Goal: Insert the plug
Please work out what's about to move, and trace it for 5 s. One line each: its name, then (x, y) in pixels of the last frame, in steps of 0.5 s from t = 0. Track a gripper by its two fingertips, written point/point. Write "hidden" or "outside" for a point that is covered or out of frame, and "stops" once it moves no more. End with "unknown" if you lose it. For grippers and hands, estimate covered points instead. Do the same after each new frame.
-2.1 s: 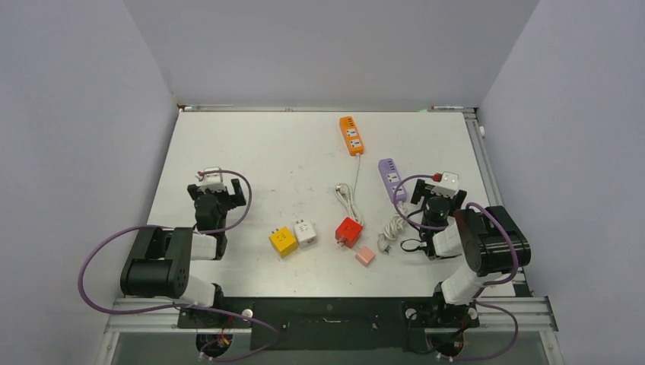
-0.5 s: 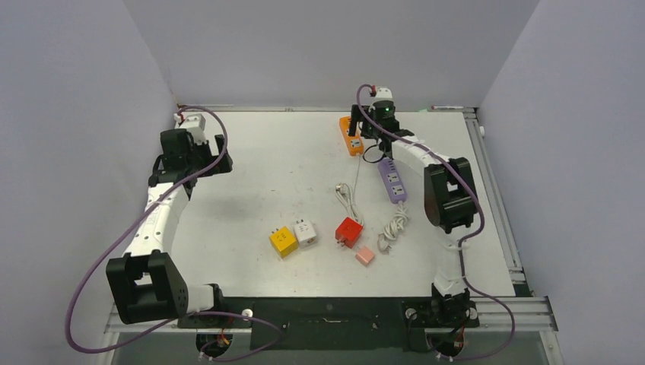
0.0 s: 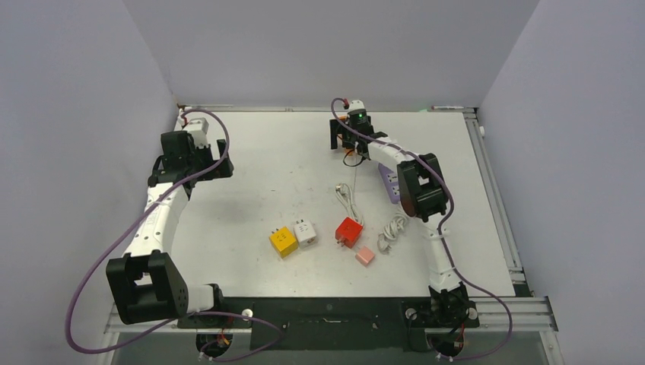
orange power strip: (349, 136) (328, 145) (286, 192) (278, 207) (281, 203) stops
yellow cube plug: (283, 241) (283, 241) (283, 241) (283, 241) (283, 241) (283, 241) (287, 240) (282, 233) (277, 231) (280, 248) (282, 256)
red cube plug: (349, 232) (348, 235) (344, 244) stops
robot's left gripper: (206, 170)/(233, 167) (204, 169)/(232, 166) (203, 173)/(231, 171) (207, 176)/(234, 177) (227, 191)/(251, 203) (269, 227)/(283, 250) (272, 229)/(285, 253) (275, 235)/(282, 247) (270, 220)/(276, 233) (274, 241)/(275, 253) (278, 250)/(276, 263)
robot's right gripper: (331, 140)/(353, 138) (320, 150)/(331, 146) (286, 198)/(292, 188) (280, 218)/(283, 201) (297, 191)/(313, 172) (325, 206)/(345, 193) (336, 201)/(358, 191) (333, 205)/(356, 193) (306, 233)/(315, 202) (292, 278)/(288, 243) (289, 275)/(285, 242)

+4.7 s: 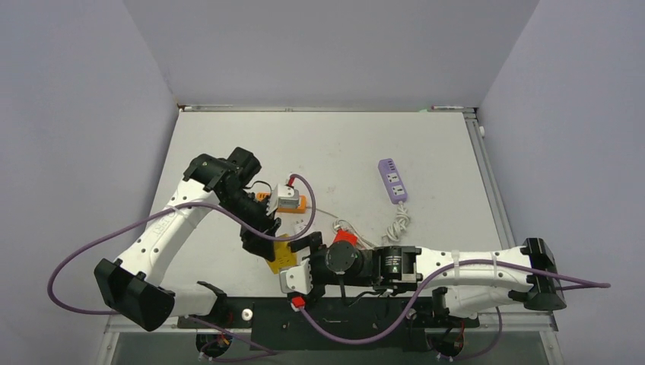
yellow cube plug: (281, 255) (282, 257) (282, 258) (293, 247) (288, 198) (270, 190) (265, 194) (266, 196) (266, 199) (305, 184) (325, 183)
robot's left gripper: (275, 247)/(275, 259) (278, 251)/(277, 264) (276, 254)/(275, 267) (263, 208)/(272, 232) (252, 190)/(268, 219) (249, 180)/(269, 209) (260, 190)/(269, 205) (261, 193)/(269, 210) (261, 197)/(269, 215) (260, 193)/(271, 212) (257, 172)/(270, 181)
robot's right gripper: (291, 283)/(286, 248) (286, 276)/(281, 243) (282, 274)/(277, 252) (293, 268)/(293, 245) (283, 190)/(299, 178) (263, 196)/(277, 192) (254, 199)/(268, 195) (255, 194)/(273, 188) (253, 205)/(266, 200) (295, 180)/(311, 176) (310, 184)/(327, 181)

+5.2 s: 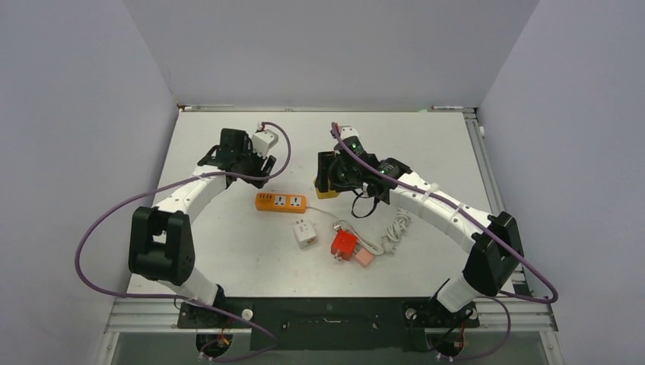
yellow cube plug: (326, 186) (308, 203) (311, 201) (307, 199) (293, 198) stops
robot's left gripper: (256, 171)/(268, 179) (253, 174)/(266, 182) (254, 190)/(265, 199) (245, 184)/(259, 194) (212, 183)/(236, 189) (212, 187)/(236, 190) stops
robot's right gripper: (315, 185)/(332, 183) (296, 202)/(313, 200) (301, 200)/(318, 200) (295, 199)/(309, 199) (282, 198)/(294, 195) (283, 208)/(299, 203) stops

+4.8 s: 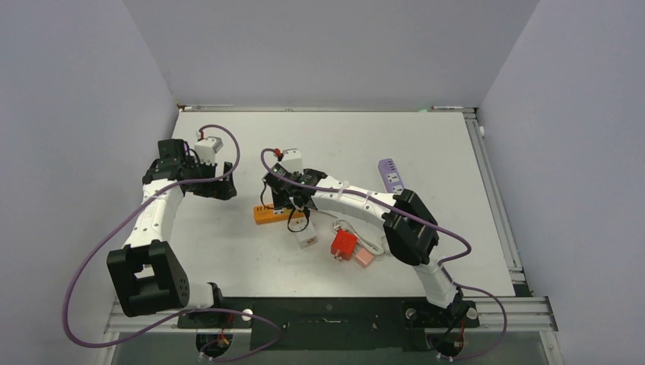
orange power strip: (279, 213) (279, 213) (279, 213) (279, 214) (279, 213) (276, 210) (270, 206) (261, 206) stops
yellow cube plug: (290, 202) hidden hidden hidden hidden hidden hidden hidden hidden hidden (277, 192)
robot's left gripper: (213, 189)/(237, 193) (213, 189)/(237, 193) (213, 189)/(237, 194) (213, 189)/(237, 194) (213, 189)/(237, 193) (213, 189)/(237, 193) (212, 187)/(236, 191) (206, 180)/(231, 185) (203, 176)/(229, 182) stops
robot's right gripper: (281, 202)/(298, 200) (283, 204)/(300, 201) (283, 204)/(299, 201) (283, 205)/(300, 202) (283, 205)/(300, 202) (282, 203)/(298, 200) (274, 199)/(290, 196) (257, 207)/(283, 202) (268, 187)/(294, 183) (361, 154)/(387, 158) (375, 179)/(399, 179)

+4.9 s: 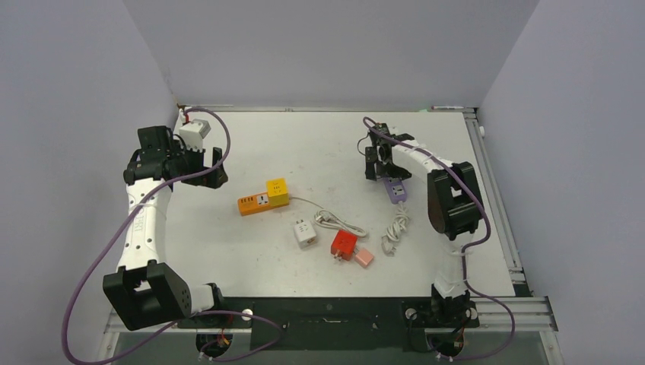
red cube plug: (344, 244) (344, 244) (344, 244) (344, 244) (344, 244) (344, 244) (344, 244) (343, 245) (340, 246) (330, 233) (307, 194)
purple power strip: (392, 180) (362, 193) (348, 199) (347, 201) (351, 201) (352, 202) (352, 202) (352, 202) (352, 202) hidden (352, 202)
robot's left gripper: (202, 173)/(228, 178) (202, 173)/(228, 179) (202, 173)/(228, 179) (202, 173)/(228, 179) (203, 173)/(229, 179) (208, 177)/(232, 183) (215, 180)/(238, 188) (214, 179)/(238, 187) (213, 178)/(237, 187) (213, 178)/(237, 187) (235, 169)/(253, 195)
robot's right gripper: (375, 178)/(400, 178) (352, 182)/(375, 177) (329, 202)/(351, 191) (367, 220)/(376, 221) (378, 235)/(385, 236) (367, 210)/(386, 212) (331, 242)/(360, 239) (329, 250)/(357, 249) (326, 245)/(354, 244) (327, 243)/(345, 243) (294, 185)/(313, 185)

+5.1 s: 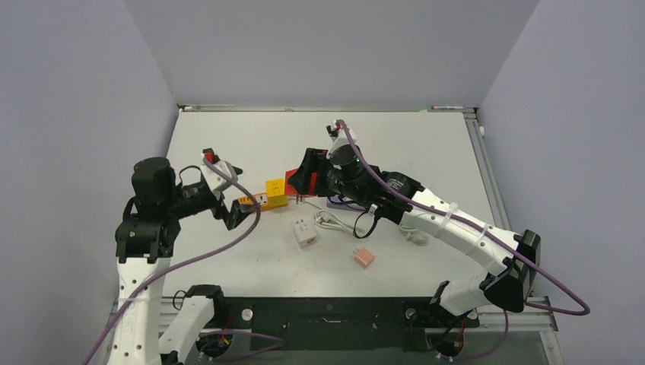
red cube plug: (300, 182) (283, 193) (279, 198) (273, 229) (270, 254) (271, 269) (272, 267) (282, 244) (317, 208) (353, 192) (369, 197)
robot's left gripper: (245, 174)/(261, 205) (261, 182)/(272, 218) (274, 193)/(277, 213) (270, 215)/(269, 237) (266, 250)/(259, 265) (274, 257)/(268, 269) (277, 254)/(272, 264) (279, 243)/(272, 256) (262, 198)/(262, 229) (235, 189)/(254, 213) (220, 192)/(244, 205)
robot's right gripper: (289, 182)/(307, 182) (275, 192)/(290, 190) (270, 200)/(284, 197) (295, 205)/(301, 188) (286, 268)/(275, 234) (280, 283)/(270, 247) (279, 287)/(269, 252) (276, 270)/(274, 247) (314, 196)/(331, 185) (346, 188)/(364, 189) (359, 196)/(377, 199)

